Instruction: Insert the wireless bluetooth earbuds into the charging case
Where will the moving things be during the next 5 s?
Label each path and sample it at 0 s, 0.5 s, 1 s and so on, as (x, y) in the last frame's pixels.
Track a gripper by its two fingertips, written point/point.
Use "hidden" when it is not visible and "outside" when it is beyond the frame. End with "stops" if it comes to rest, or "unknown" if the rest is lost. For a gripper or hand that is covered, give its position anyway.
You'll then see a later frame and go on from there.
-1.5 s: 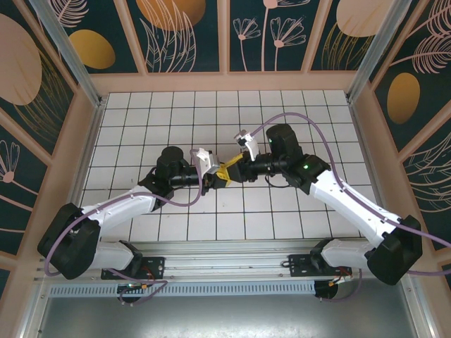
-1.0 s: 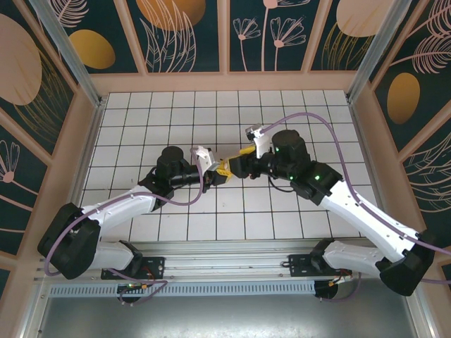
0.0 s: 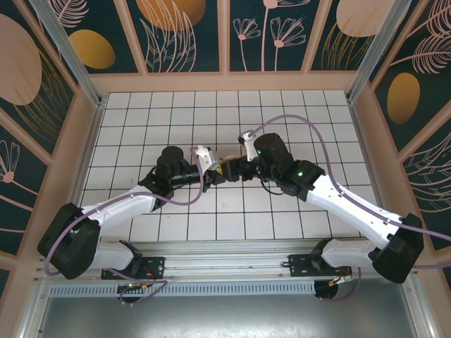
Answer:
robot's right gripper: (223, 166)/(241, 159) (226, 167)/(242, 160) (231, 170)/(245, 163) (230, 169)/(244, 159) (226, 169)/(241, 160) (229, 168)/(242, 161) (232, 167)/(246, 159) (230, 169)/(246, 161) (227, 167)/(244, 159) (228, 167)/(243, 159) (234, 162)/(250, 155)

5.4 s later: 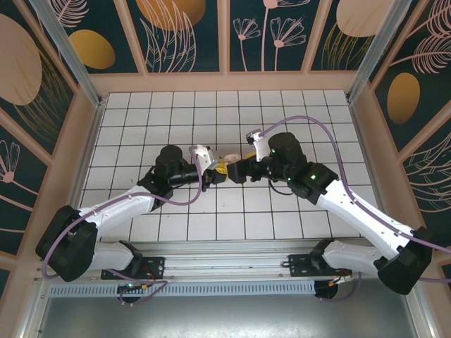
beige earbud charging case: (230, 161) (230, 161) (231, 160) (232, 160) (232, 161) (232, 161) (232, 162) (232, 164) (231, 168) (231, 175) (219, 175)
robot's left gripper: (231, 166)/(232, 170) (231, 166)/(232, 170) (231, 165)/(232, 168) (231, 166)/(233, 169) (231, 166)/(233, 169) (231, 166)/(233, 169) (232, 166)/(233, 170) (233, 168)/(234, 172) (233, 164)/(234, 167) (229, 178)/(231, 179) (209, 176)/(217, 176)
robot's right gripper: (228, 167)/(246, 158) (227, 167)/(245, 159) (230, 166)/(246, 159) (236, 163)/(251, 156) (234, 166)/(250, 156) (231, 168)/(248, 158) (236, 163)/(254, 155) (235, 164)/(245, 154) (240, 168)/(244, 157) (261, 159)/(273, 161) (269, 160)/(283, 163)

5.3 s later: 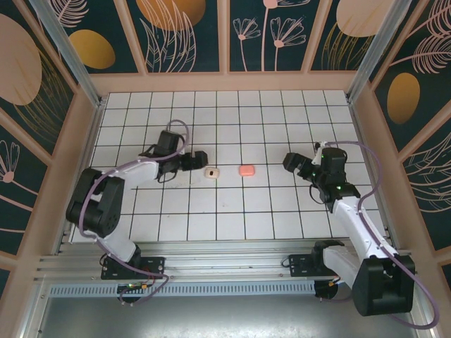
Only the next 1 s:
robot's left gripper: (184, 163)/(204, 160) (117, 158)/(141, 149) (113, 163)/(138, 155)
robot's right gripper: (288, 158)/(308, 166) (315, 171)/(338, 181) (306, 157)/(329, 162)

